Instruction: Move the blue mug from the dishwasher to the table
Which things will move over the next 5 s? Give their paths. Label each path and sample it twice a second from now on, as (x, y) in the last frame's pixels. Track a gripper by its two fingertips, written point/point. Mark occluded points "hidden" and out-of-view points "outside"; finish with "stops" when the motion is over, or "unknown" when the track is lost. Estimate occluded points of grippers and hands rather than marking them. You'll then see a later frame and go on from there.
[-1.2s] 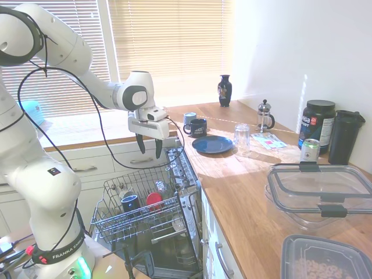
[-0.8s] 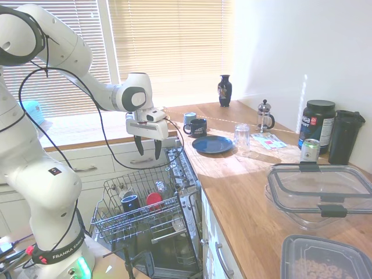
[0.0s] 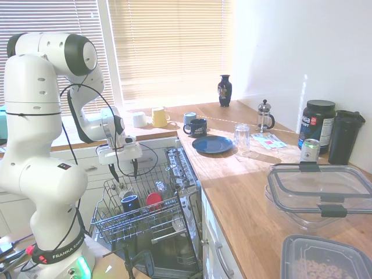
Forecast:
dark blue mug: (131, 206) (131, 206) (131, 206) (131, 206) (131, 206) (131, 206) (131, 206) (131, 206) (131, 206) (131, 197) (141, 176)
gripper: (136, 176)/(120, 180) (135, 195)/(119, 199) (136, 204)/(120, 208) (138, 204)/(121, 209) (139, 207)/(123, 211) (140, 205)/(126, 209) (136, 207)/(128, 209) (133, 211)/(130, 212) (132, 211)/(131, 211) (131, 201)/(131, 201) (142, 180)/(141, 180)

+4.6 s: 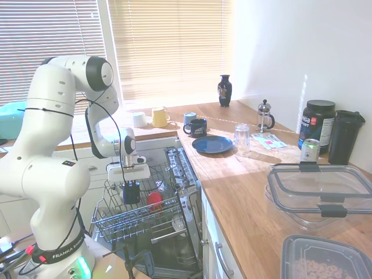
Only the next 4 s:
dark blue mug: (131, 193) (143, 172) (159, 146) (177, 153) (192, 157) (198, 155) (204, 155) (209, 155) (212, 155)
gripper: (133, 197)/(133, 197) (143, 175)/(142, 175) (158, 151)/(158, 151) (174, 158)/(174, 158) (187, 163)/(187, 163) (191, 158)/(191, 158) (203, 160)/(202, 160) (206, 162)/(205, 162) (206, 165)/(203, 164)

